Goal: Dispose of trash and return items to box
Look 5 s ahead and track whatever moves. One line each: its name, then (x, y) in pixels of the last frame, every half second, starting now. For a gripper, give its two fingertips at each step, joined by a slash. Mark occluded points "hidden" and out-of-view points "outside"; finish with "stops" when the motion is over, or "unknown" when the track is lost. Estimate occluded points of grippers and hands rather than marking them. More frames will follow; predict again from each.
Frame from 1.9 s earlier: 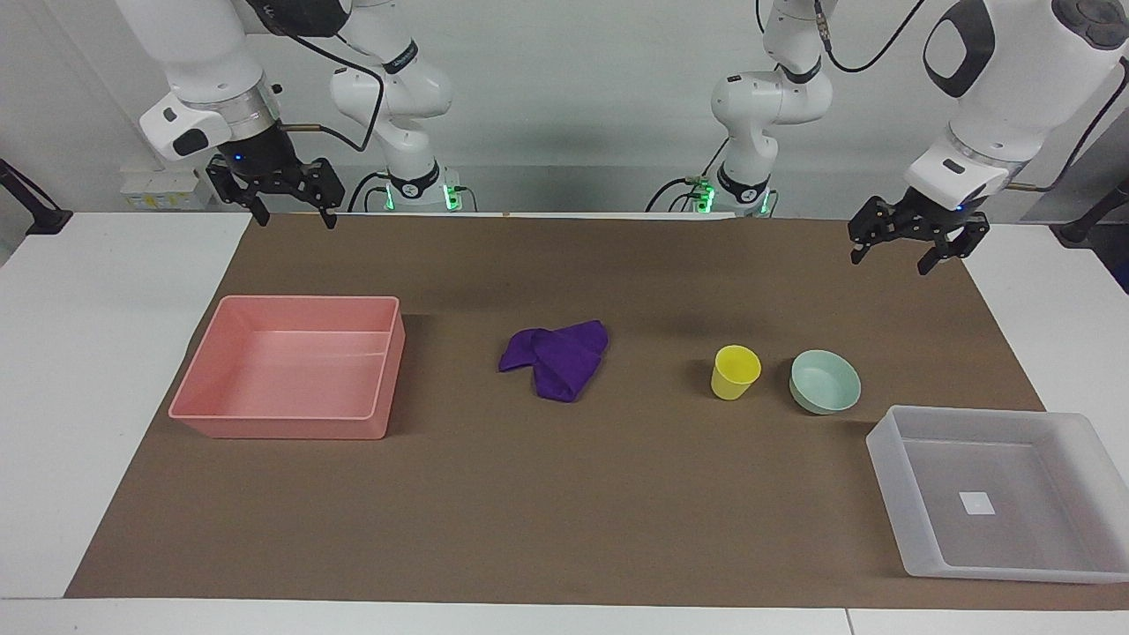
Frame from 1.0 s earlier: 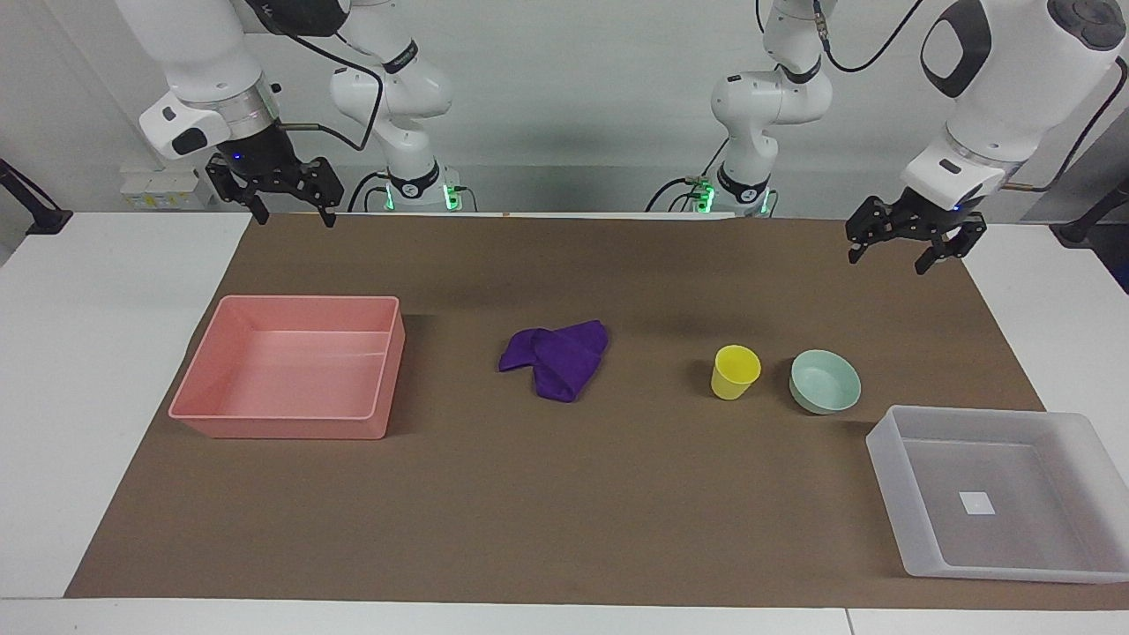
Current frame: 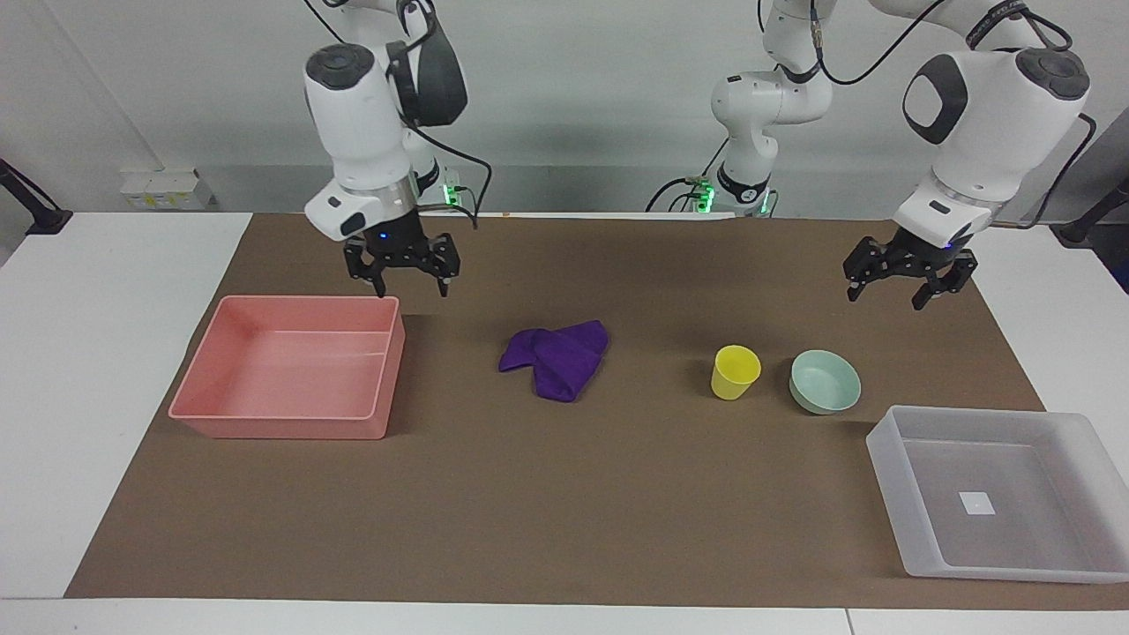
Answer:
purple cloth: (558, 358) (558, 358) (558, 358) (558, 358) (549, 357) (532, 347) (476, 308) (371, 289) (303, 323) (310, 356) (326, 369)
pale green bowl: (824, 381) (824, 381) (824, 381) (824, 381) (834, 378) (860, 380) (923, 426) (970, 474) (974, 489) stops
robot's left gripper: (855, 298)/(915, 305) (838, 335)/(893, 340) (835, 363)/(885, 365) (817, 385)/(861, 385) (835, 393)/(847, 393) (893, 376)/(894, 376) (951, 419)/(952, 418) (1014, 477)/(1015, 477) (1010, 485)/(1011, 485) (993, 480)/(1012, 475) (956, 420)/(1011, 415)
robot's right gripper: (385, 294)/(443, 293) (497, 347)/(548, 344) (534, 368)/(576, 364) (549, 371)/(554, 370) (545, 363)/(546, 363) (522, 330)/(523, 330) (477, 269)/(477, 269) (350, 227)/(351, 228) (247, 271)/(247, 271) (286, 339)/(286, 339) (286, 351)/(307, 351)

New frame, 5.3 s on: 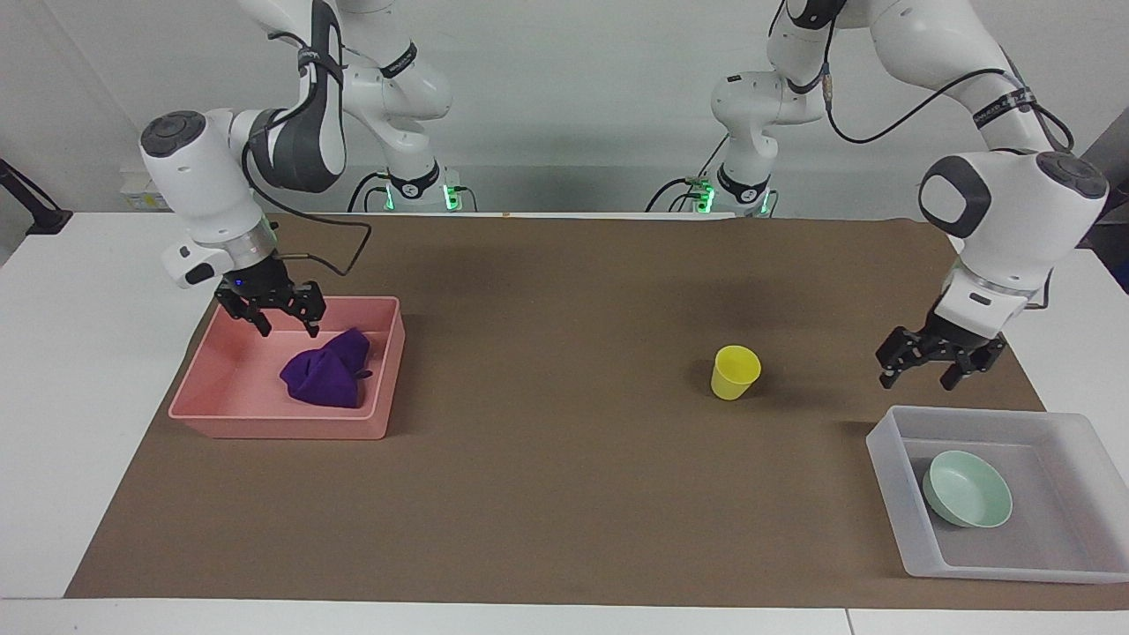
yellow cup: (736, 372) (736, 372) (736, 372) (748, 375) (814, 389) (928, 411) (980, 448) (969, 463) stops
robot's left gripper: (888, 384)/(944, 385) (777, 364)/(829, 368) (743, 367)/(785, 371) (756, 377)/(763, 378) (834, 385)/(835, 385) (959, 404)/(961, 403) (1021, 443)/(1022, 442) (994, 459)/(995, 459) (977, 459)/(1003, 451) (938, 398)/(997, 400) (852, 315)/(911, 326)
robot's right gripper: (270, 332)/(314, 333) (286, 279)/(344, 283) (272, 213)/(336, 217) stops

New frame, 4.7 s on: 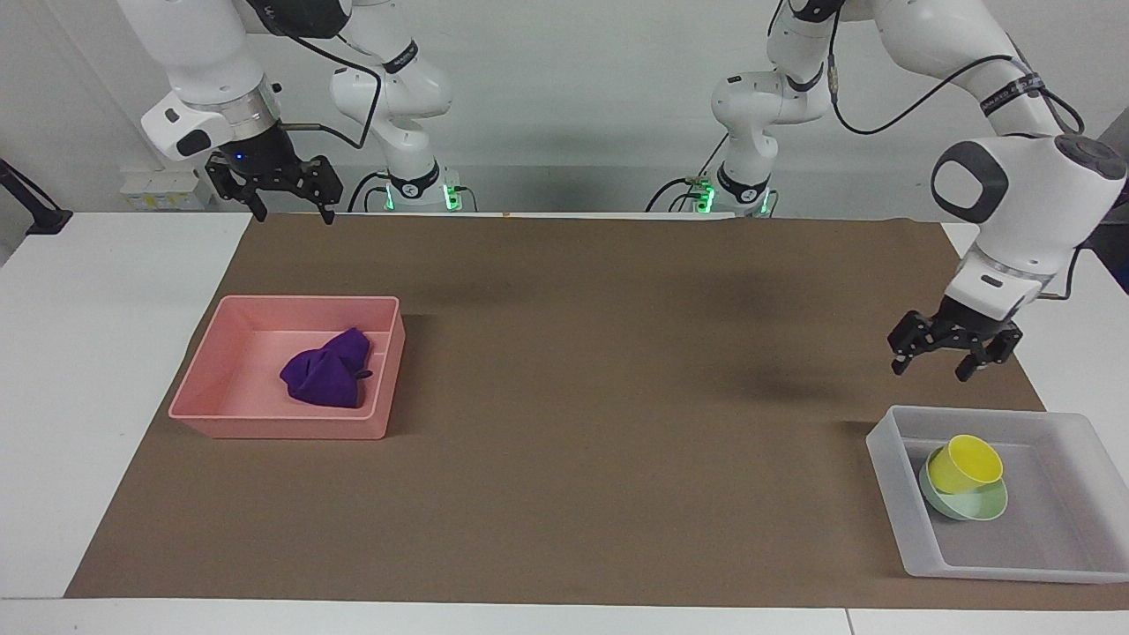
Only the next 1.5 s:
robot's left gripper: (901, 370)/(960, 376) (837, 290)/(897, 301) (850, 267)/(914, 278) (845, 273)/(907, 284)

